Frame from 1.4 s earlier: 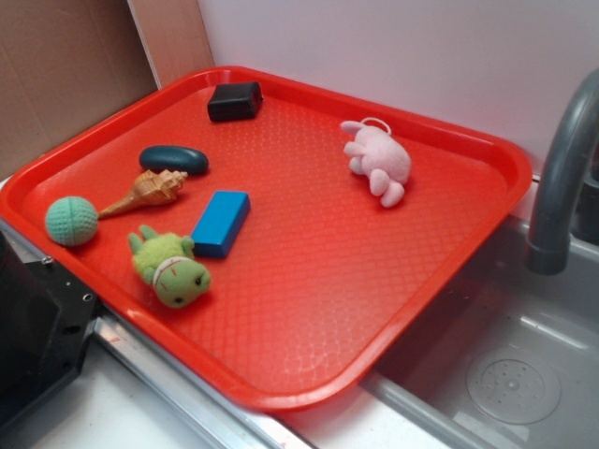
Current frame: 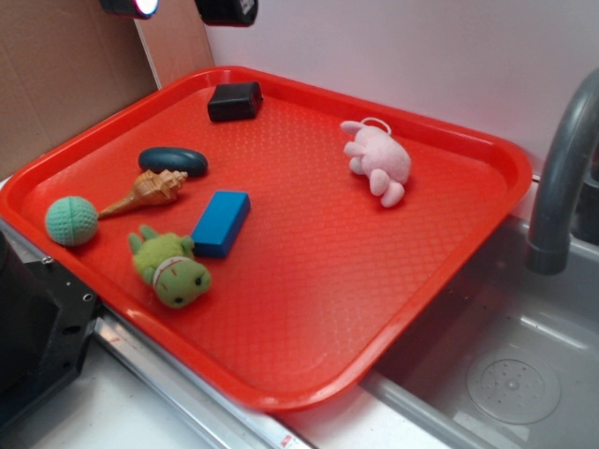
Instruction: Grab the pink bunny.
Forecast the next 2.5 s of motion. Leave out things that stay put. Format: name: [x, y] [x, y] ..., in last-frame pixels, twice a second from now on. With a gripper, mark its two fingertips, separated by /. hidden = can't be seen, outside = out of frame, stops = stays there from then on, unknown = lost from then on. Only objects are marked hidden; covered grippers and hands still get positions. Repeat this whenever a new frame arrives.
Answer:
pink plush bunny: [378, 161] [378, 161] [378, 161] [384, 160] [366, 132] [288, 45]
robot's right gripper: [160, 17]/[238, 22] [298, 79]/[373, 75] [359, 129]/[436, 119] [363, 177]/[435, 173] [365, 158]/[419, 161] [288, 40]/[343, 45]

